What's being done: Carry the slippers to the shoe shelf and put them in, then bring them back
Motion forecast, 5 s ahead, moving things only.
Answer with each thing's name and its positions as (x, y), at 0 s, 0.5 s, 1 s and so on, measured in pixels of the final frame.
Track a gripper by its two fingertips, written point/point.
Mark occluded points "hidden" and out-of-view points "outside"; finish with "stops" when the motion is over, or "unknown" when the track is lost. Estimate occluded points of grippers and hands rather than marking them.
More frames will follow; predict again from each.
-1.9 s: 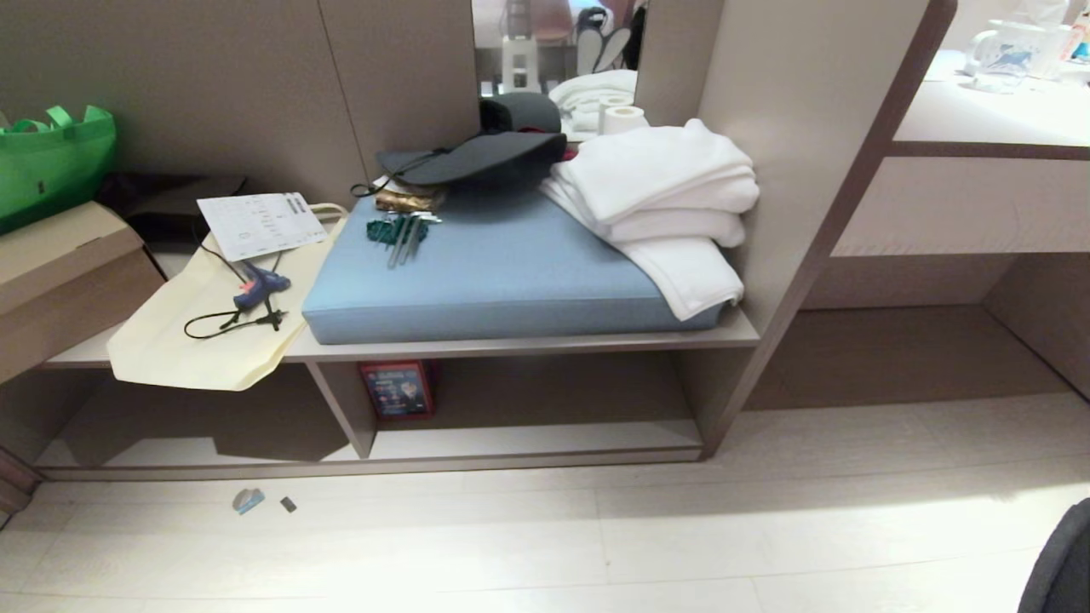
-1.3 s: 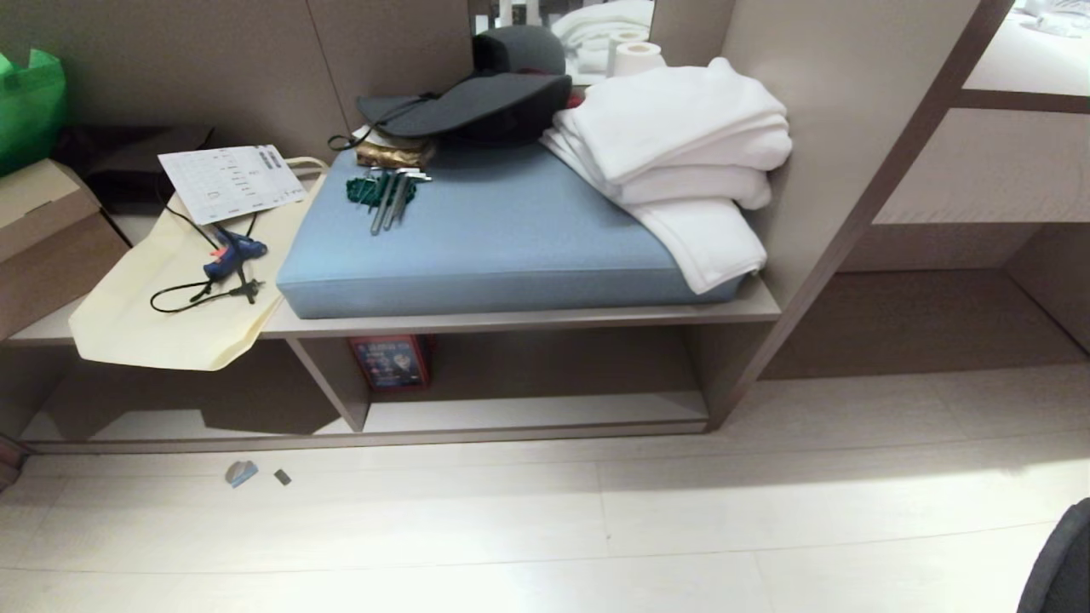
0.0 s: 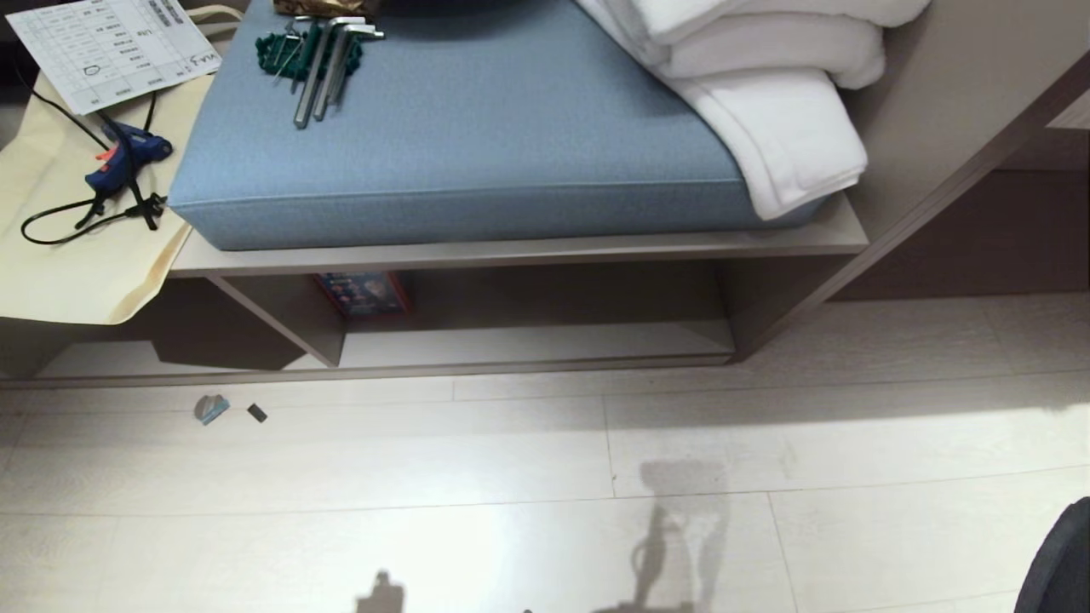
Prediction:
pair of black slippers: (1063, 569) (1063, 569) (1062, 569) (1061, 568) (1060, 567) (1059, 567) (1058, 567) (1059, 522) (1032, 439) (963, 313) (909, 204)
robot's right gripper: outside outside outside outside outside outside outside outside (1015, 470)/(1017, 467) (925, 281)/(927, 280) (875, 188)/(878, 187)

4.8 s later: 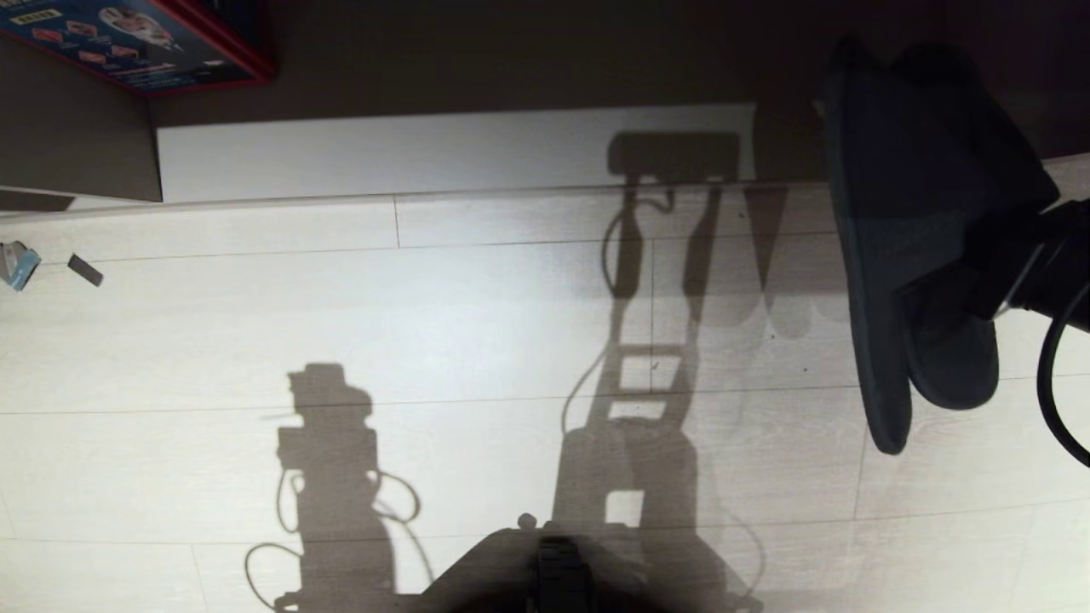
pair of black slippers: (923, 230) (896, 173) (878, 130) (856, 95) (842, 82) (829, 69) (812, 76) (800, 84) (803, 89) stops
robot's right gripper: (895, 210)/(897, 209) (865, 163)/(868, 162) (857, 119)/(860, 118) (831, 72)/(834, 71) (819, 42)/(822, 41) (815, 22)/(817, 21) (784, 48)/(831, 33) (769, 92)/(835, 67) (798, 125)/(877, 89) (862, 185)/(945, 135) (961, 277)/(1039, 205)

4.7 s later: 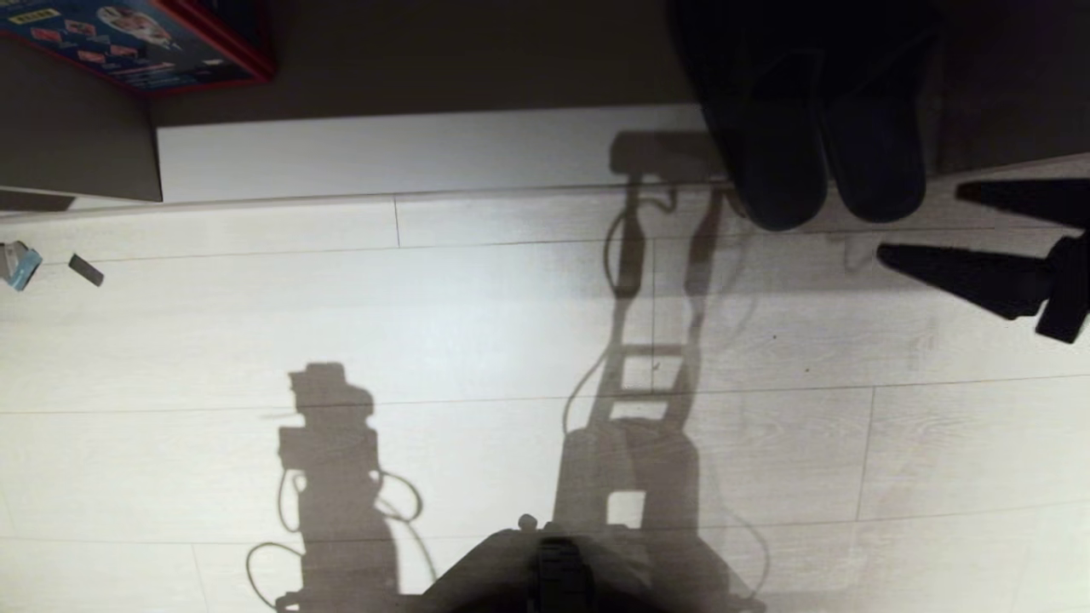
robot's right gripper: (907, 234)/(986, 176) (982, 331)/(1057, 250) outside outside outside outside outside outside outside outside outside

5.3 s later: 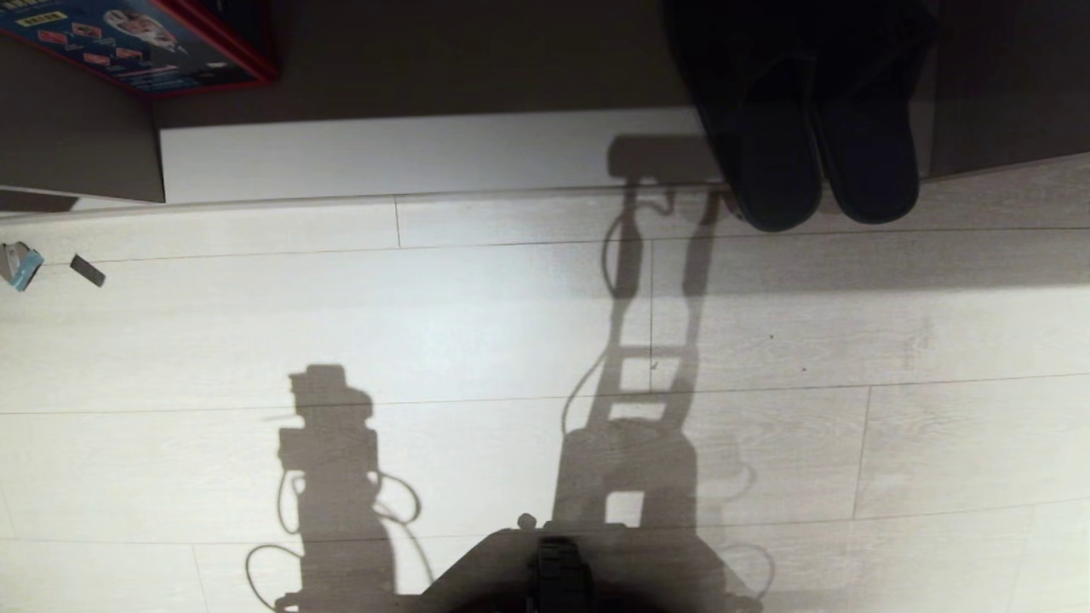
pair of black slippers: (806, 90) (806, 90) (777, 122) (746, 156) (722, 193) (699, 230) (678, 265) (668, 293) (658, 322) (650, 350) (644, 377)

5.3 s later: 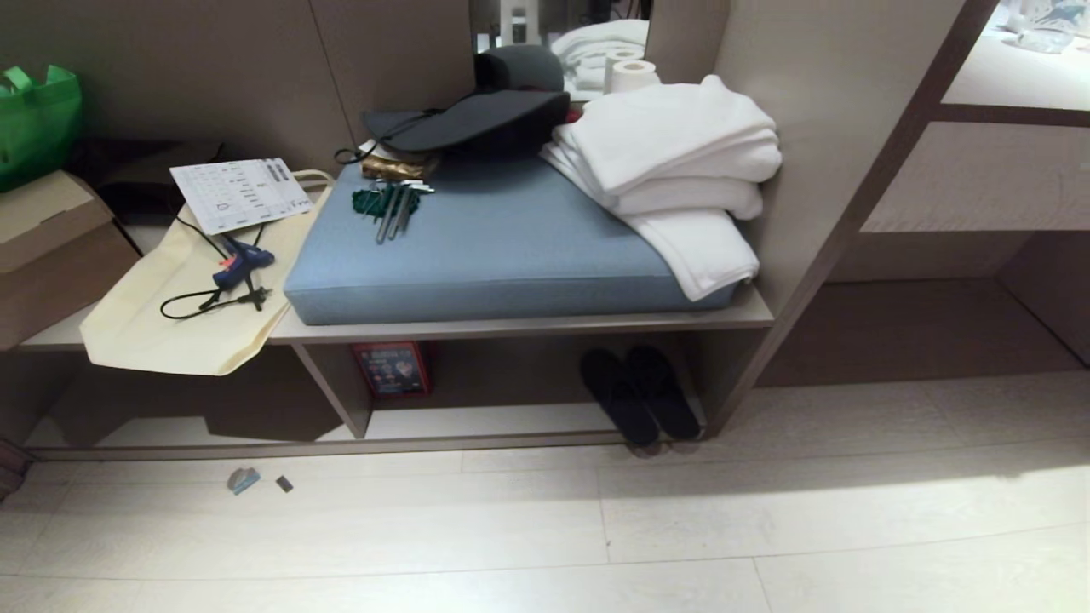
pair of black slippers: (640, 395) (636, 421) (632, 448) (631, 470) stops

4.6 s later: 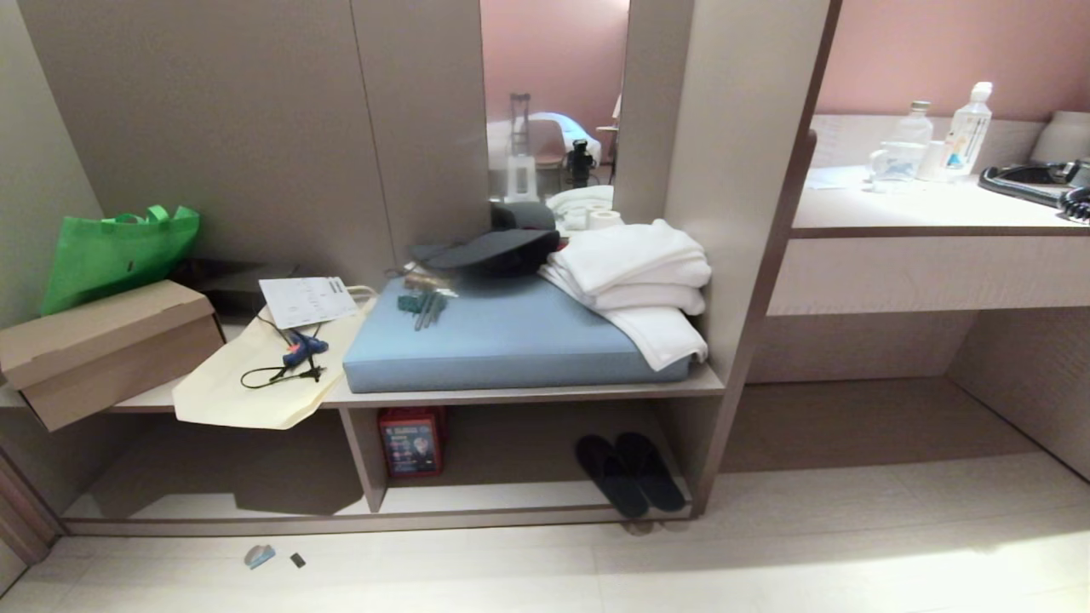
pair of black slippers: (628, 473) (629, 470) (630, 446) (633, 418) (637, 391) (642, 364) (649, 337) (657, 307) (666, 278) (680, 245) (698, 207)

